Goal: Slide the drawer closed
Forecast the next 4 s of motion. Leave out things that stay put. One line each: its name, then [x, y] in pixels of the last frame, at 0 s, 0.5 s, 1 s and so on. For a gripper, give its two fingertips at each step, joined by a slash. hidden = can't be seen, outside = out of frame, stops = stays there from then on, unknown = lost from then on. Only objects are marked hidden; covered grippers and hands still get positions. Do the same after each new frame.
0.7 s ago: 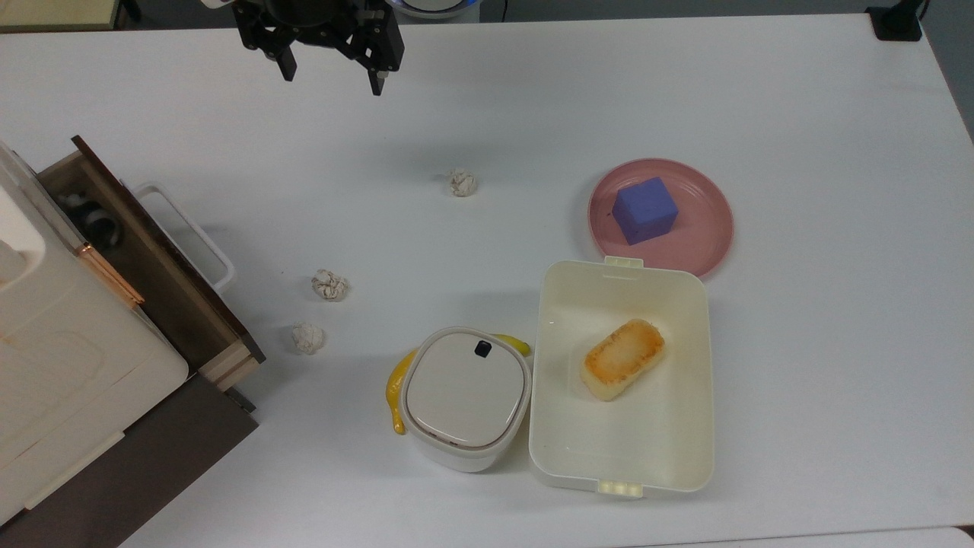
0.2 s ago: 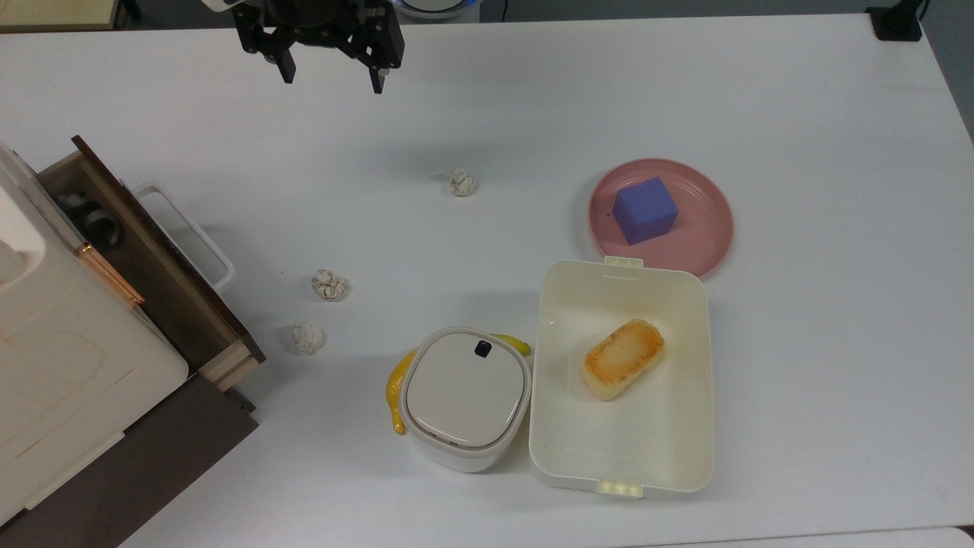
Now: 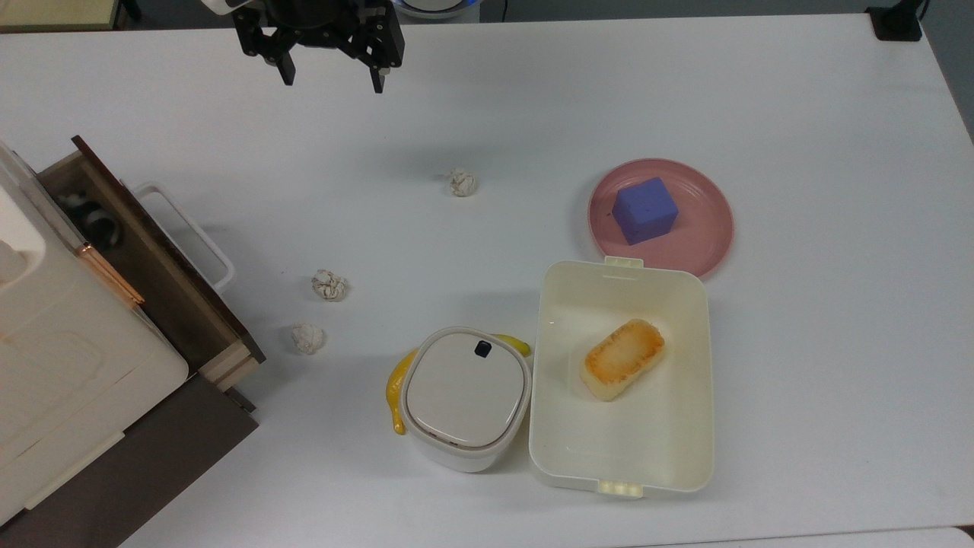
dark brown drawer with white handle: [146, 268] [146, 268] [146, 268] [146, 268] [145, 269] [121, 284] [97, 300] stops
gripper: [295, 79]/[377, 85] [295, 81]/[378, 87] [308, 87]/[378, 97] [317, 117]/[351, 129] [272, 214]/[291, 234] [168, 257]/[182, 280] [153, 254]/[174, 279] [250, 130]/[322, 152] [277, 94]/[361, 105]

